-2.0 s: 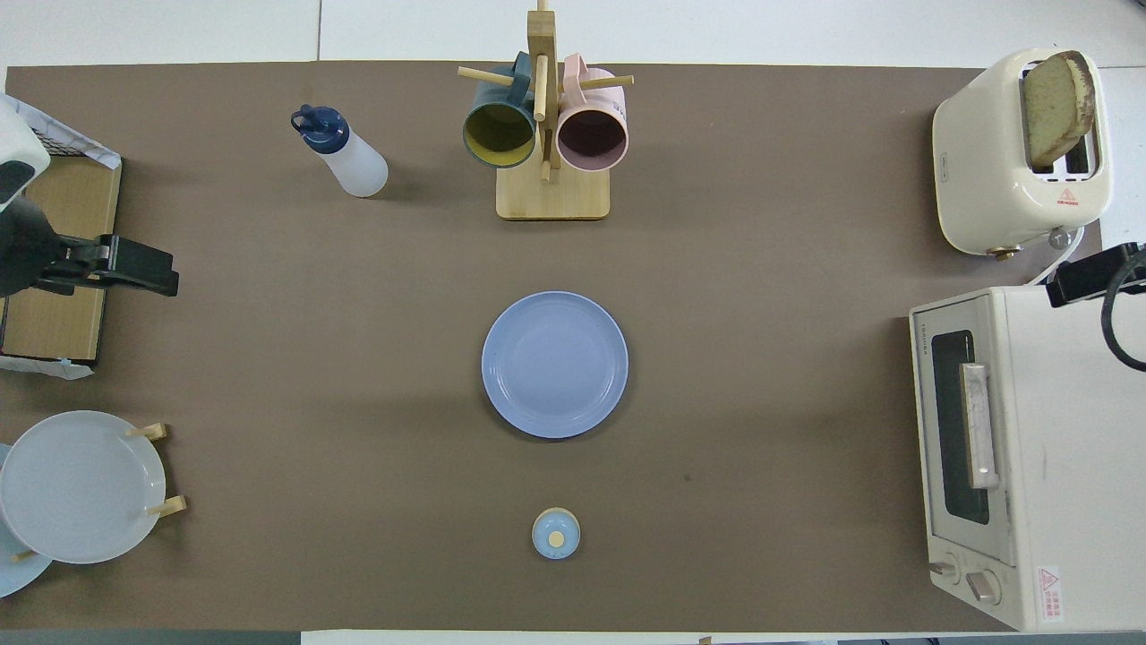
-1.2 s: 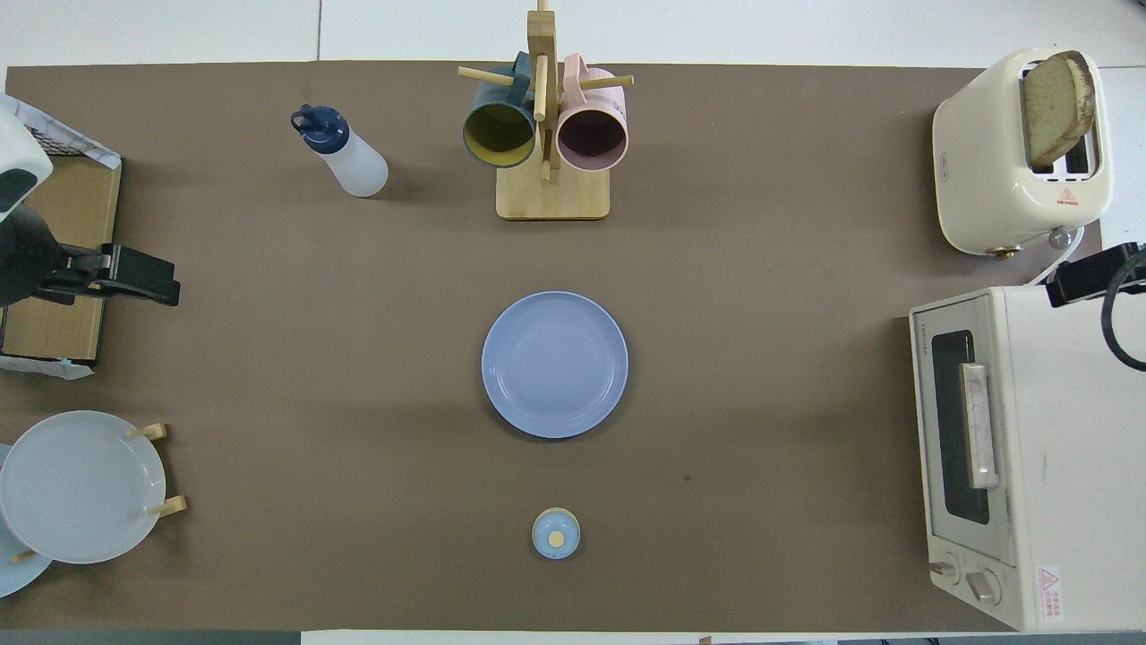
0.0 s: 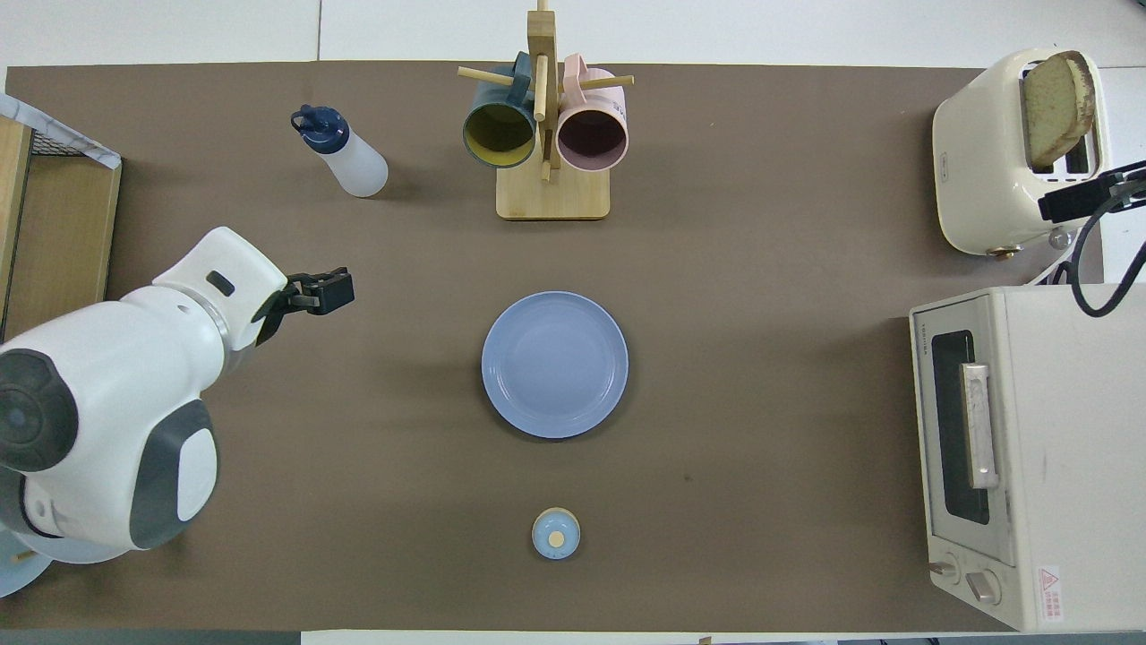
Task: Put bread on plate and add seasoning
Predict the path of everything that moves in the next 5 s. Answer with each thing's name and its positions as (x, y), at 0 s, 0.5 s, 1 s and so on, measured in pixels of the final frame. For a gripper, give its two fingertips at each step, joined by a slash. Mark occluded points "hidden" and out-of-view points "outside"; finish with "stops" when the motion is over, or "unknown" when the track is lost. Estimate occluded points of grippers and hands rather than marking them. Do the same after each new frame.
slice of bread: (1051, 113) (1051, 113) (1051, 113) (1051, 113) (1051, 113) (1051, 113) (1052, 111) (1051, 113) (1081, 118) (960, 163) (789, 231)
robot's left gripper: (339, 272)/(264, 273) (395, 277)/(331, 279) (402, 252)/(340, 255) (388, 205)/(328, 212) (373, 188)/(309, 194) (381, 159)/(317, 168) (368, 144)/(305, 156) (368, 131)/(306, 144) (368, 131)/(309, 145) (359, 129)/(321, 139) (352, 125)/(320, 134)
robot's right gripper: (1143, 181)/(1047, 207) outside/(1088, 125) (1133, 90)/(1046, 125) (1130, 98)/(1048, 119) (1121, 106)/(1045, 122) (1110, 106)/(1049, 118) (1110, 111)/(1063, 121) (1074, 115)/(1064, 117) (1128, 108)/(1120, 111) (1009, 154)/(1002, 156) (802, 231)/(796, 231)

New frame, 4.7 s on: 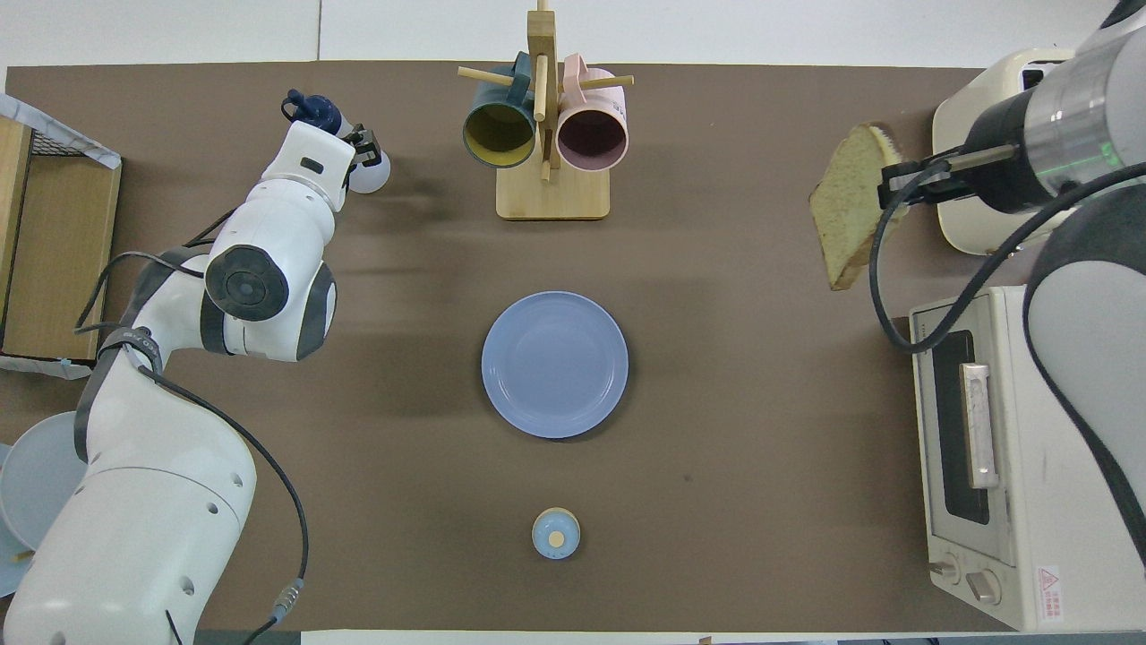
slice of bread: (856, 202) (727, 258) (629, 291) (566, 322) (553, 335) (554, 341) (563, 345) (585, 337) (582, 340) (589, 342) (593, 342)
squeeze bottle with blue cap: (344, 145) (329, 133) (312, 121) (300, 131) (281, 165) (261, 207) (257, 275) (225, 338) (220, 387) (202, 429) (162, 439)
robot's left gripper: (358, 128)/(322, 138) (340, 116)/(311, 125) (321, 97)/(289, 109) (316, 113)/(281, 122) (301, 147)/(261, 149) (286, 203)/(244, 196) (287, 279)/(246, 264) (255, 345)/(224, 322) (247, 400)/(222, 368) (222, 445)/(205, 406) (186, 465)/(177, 422)
robot's right gripper: (884, 197)/(878, 198) (755, 256)/(750, 256) (649, 300)/(645, 300) (583, 334)/(579, 334) (568, 349)/(564, 348) (571, 352)/(566, 352) (585, 359)/(581, 359) (616, 349)/(612, 349) (608, 356)/(604, 356) (630, 356)/(590, 352) (635, 350)/(583, 344)

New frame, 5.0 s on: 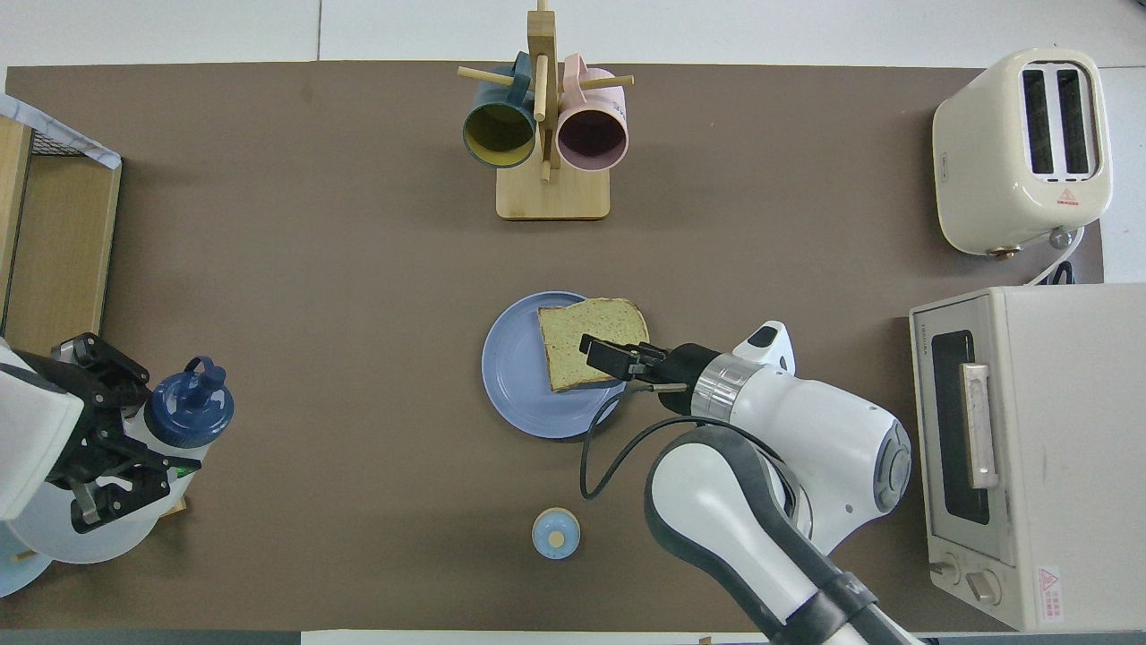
squeeze bottle with blue cap: (161, 439) (158, 442) (158, 443) (172, 440) (186, 438) (192, 440) stops
robot's left gripper: (185, 465)/(176, 422) (176, 467)/(170, 423) (172, 463)/(165, 418) (190, 463)/(184, 417) (197, 462)/(191, 416) stops
robot's right gripper: (635, 350)/(583, 344) (638, 338)/(584, 333) (741, 274)/(684, 288) (889, 262)/(816, 284) (1060, 275)/(967, 294) (1126, 285)/(1024, 302) (1111, 279)/(1009, 298) (1127, 279)/(1023, 295) (1129, 282)/(1026, 296) (1064, 291)/(972, 299) (812, 346)/(723, 331)

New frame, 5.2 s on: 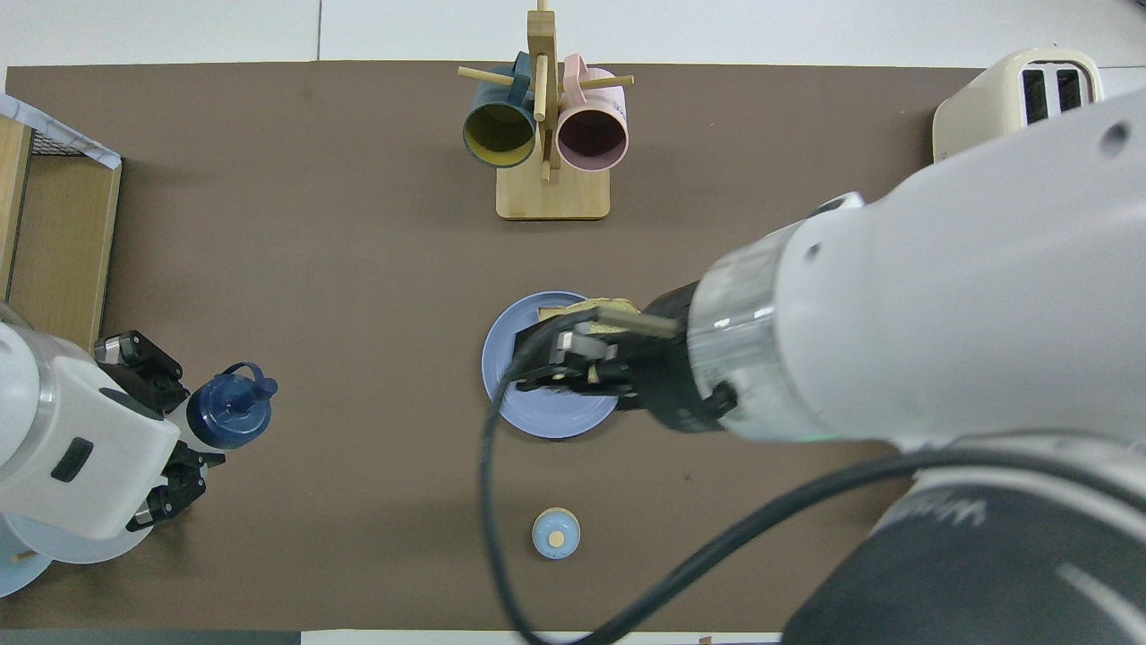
squeeze bottle with blue cap: (197, 434) (205, 428) (224, 431) (249, 435) (257, 437) stops
robot's left gripper: (209, 457)/(199, 413) (219, 454)/(209, 412) (231, 455)/(221, 414) (256, 462)/(248, 420) (262, 465)/(254, 423) (263, 464)/(256, 425) stops
robot's right gripper: (614, 396)/(519, 376) (393, 475)/(301, 467) (364, 413)/(284, 401) (348, 406)/(289, 399) (351, 405)/(300, 399) (346, 402)/(309, 398) (348, 402)/(312, 397) (344, 400)/(318, 397) (335, 397)/(329, 396) (346, 362)/(341, 361) (370, 342)/(349, 337)

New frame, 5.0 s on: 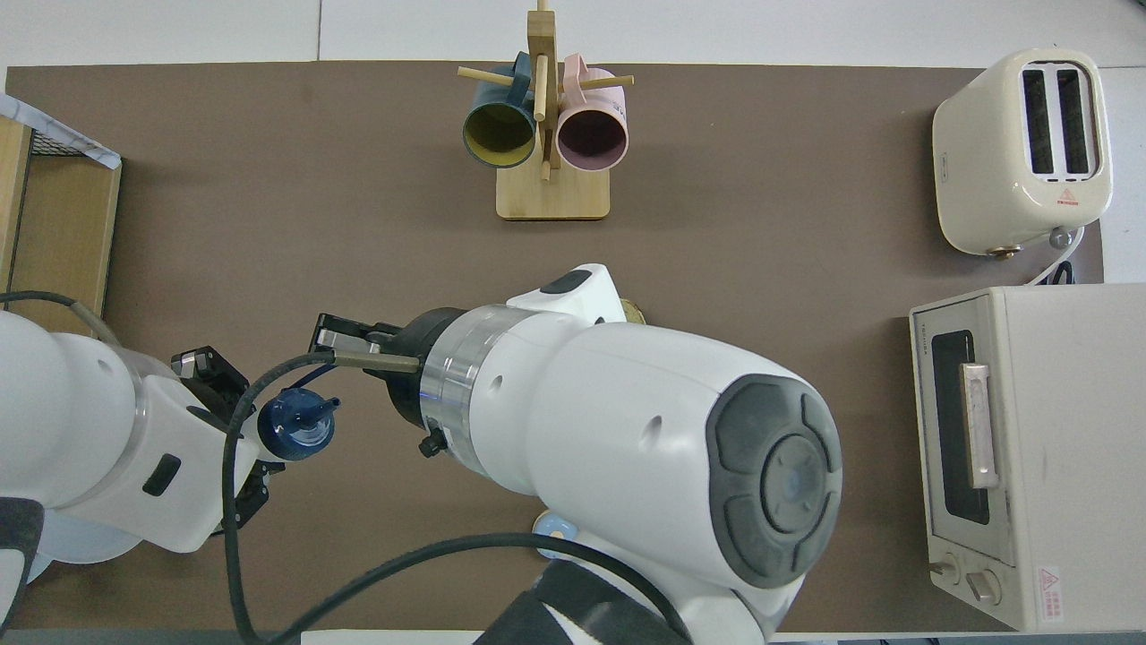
squeeze bottle with blue cap: (263, 439) (262, 439) (275, 442) (351, 455) (412, 462) (455, 452) (492, 428) (493, 395) (496, 362) (481, 352) (467, 342)
robot's left gripper: (270, 464)/(263, 427) (267, 463)/(260, 426) (278, 465)/(267, 431) (342, 482)/(329, 449) (400, 481)/(386, 450) (430, 477)/(416, 447) (465, 449)/(454, 422) (487, 390)/(479, 365) (478, 359)/(471, 334) (463, 358)/(459, 334) (448, 356)/(446, 332)
robot's right gripper: (371, 342)/(348, 336) (513, 320)/(416, 317) (829, 250)/(744, 250) (1045, 273)/(938, 275) (1077, 304)/(973, 309) (1091, 302)/(988, 306) (1101, 302)/(998, 305) (1122, 298)/(1019, 300) stops

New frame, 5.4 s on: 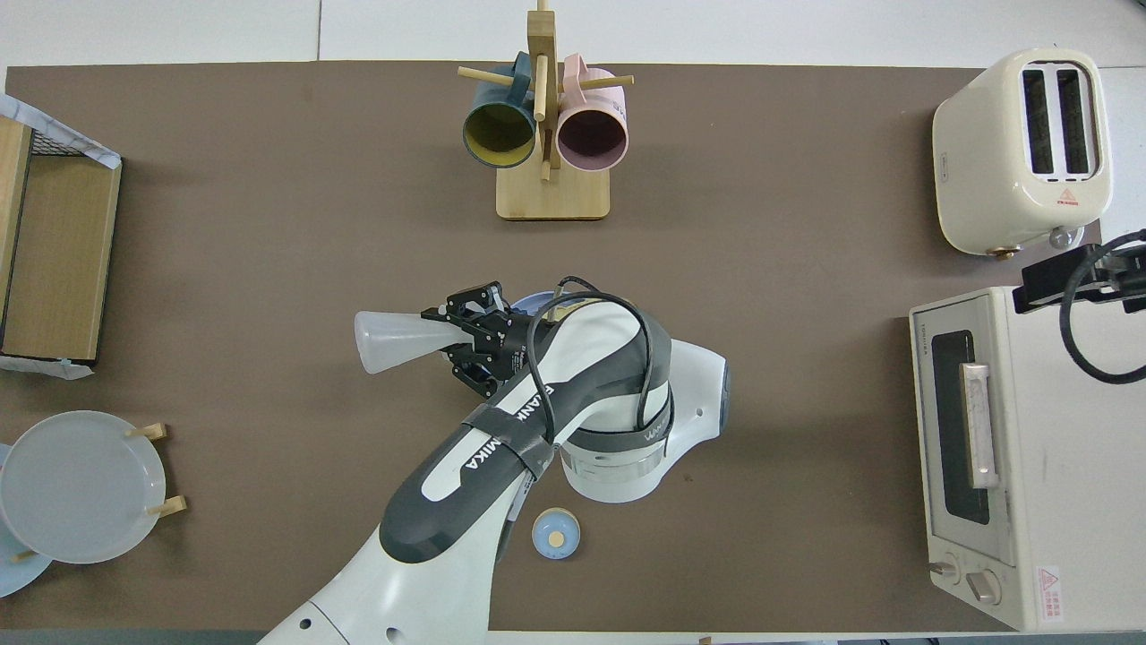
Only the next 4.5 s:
squeeze bottle with blue cap: (457, 335) (490, 373) (509, 399) (457, 354) (445, 332) (467, 353) (485, 378) (443, 338) (392, 300) hidden
robot's left gripper: (426, 336)/(423, 312) (456, 364)/(455, 340) (496, 411)/(498, 387) (434, 349)/(432, 324) (404, 324)/(399, 300) (475, 389)/(475, 365) (476, 395)/(476, 371) (408, 327)/(402, 302) (374, 297)/(365, 273) (319, 275)/(303, 249)

